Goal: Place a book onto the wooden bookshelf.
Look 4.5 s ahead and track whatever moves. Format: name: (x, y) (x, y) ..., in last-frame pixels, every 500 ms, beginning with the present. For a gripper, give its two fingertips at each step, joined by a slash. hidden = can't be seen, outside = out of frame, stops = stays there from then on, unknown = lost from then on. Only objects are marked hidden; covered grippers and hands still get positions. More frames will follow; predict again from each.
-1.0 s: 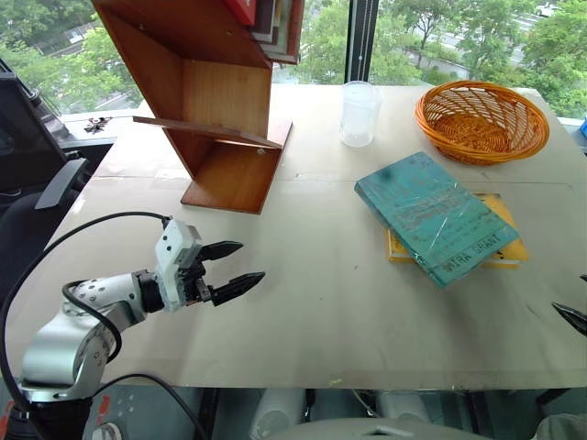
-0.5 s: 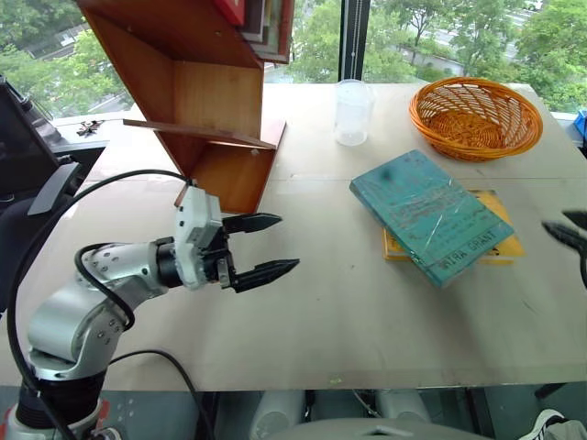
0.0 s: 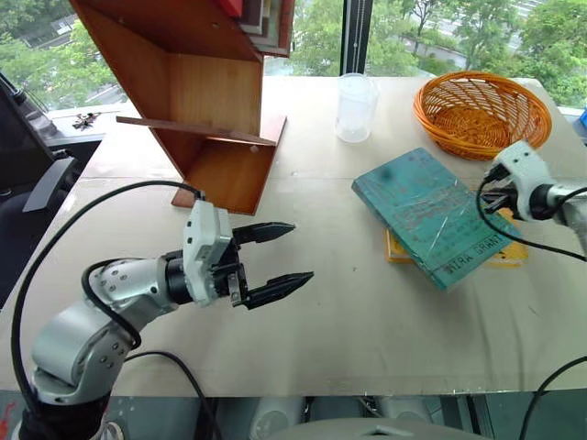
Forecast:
teal hardcover book: (433, 215) (400, 217) (400, 217) (400, 217) (403, 213) (397, 143) (316, 52) (195, 97) (191, 120) (191, 120)
left gripper: (295, 226)/(314, 273) (285, 236)/(307, 277) (326, 229)/(323, 242) (372, 215)/(363, 228) (377, 209)/(371, 219) (360, 142)/(358, 154) (287, 42)/(294, 64) (202, 71)/(202, 102) (203, 101)/(211, 153) (316, 205)/(328, 242)
right gripper: (477, 191)/(473, 199) (435, 199)/(433, 207) (514, 226)/(490, 271) (525, 241)/(489, 292) (519, 242)/(479, 290) (518, 225)/(479, 269) (508, 182)/(477, 230) (498, 158)/(470, 214) (491, 165)/(468, 221) (498, 167)/(476, 224)

